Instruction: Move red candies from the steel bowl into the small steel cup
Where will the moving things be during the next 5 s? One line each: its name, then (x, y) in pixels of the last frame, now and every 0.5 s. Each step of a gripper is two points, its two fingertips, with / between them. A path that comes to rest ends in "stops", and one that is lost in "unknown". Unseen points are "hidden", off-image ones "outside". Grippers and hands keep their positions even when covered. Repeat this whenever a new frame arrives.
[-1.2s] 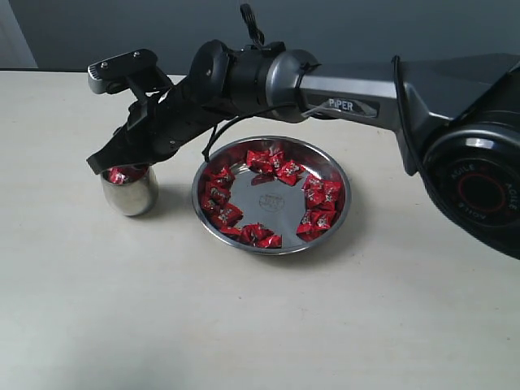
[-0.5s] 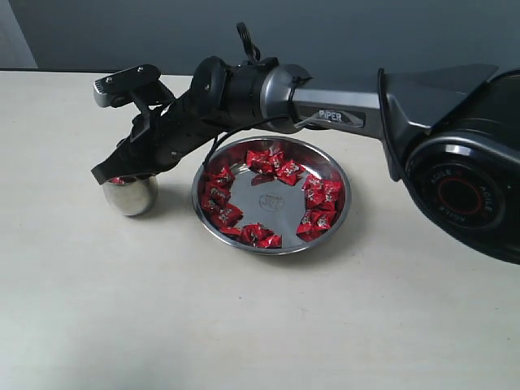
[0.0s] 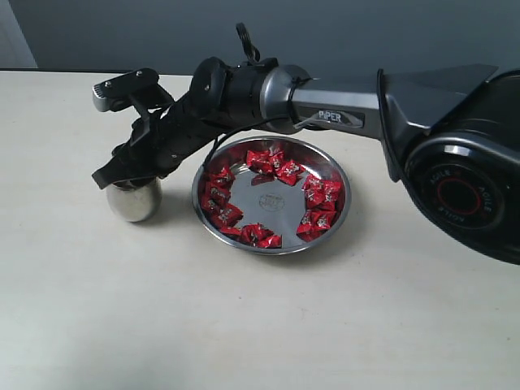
robot's right gripper: (109, 180)/(134, 168) (97, 169)/(123, 157) (90, 174)/(116, 162) (137, 103)/(138, 102) (250, 92)/(251, 92) (379, 167)/(379, 167) outside outside outside stops

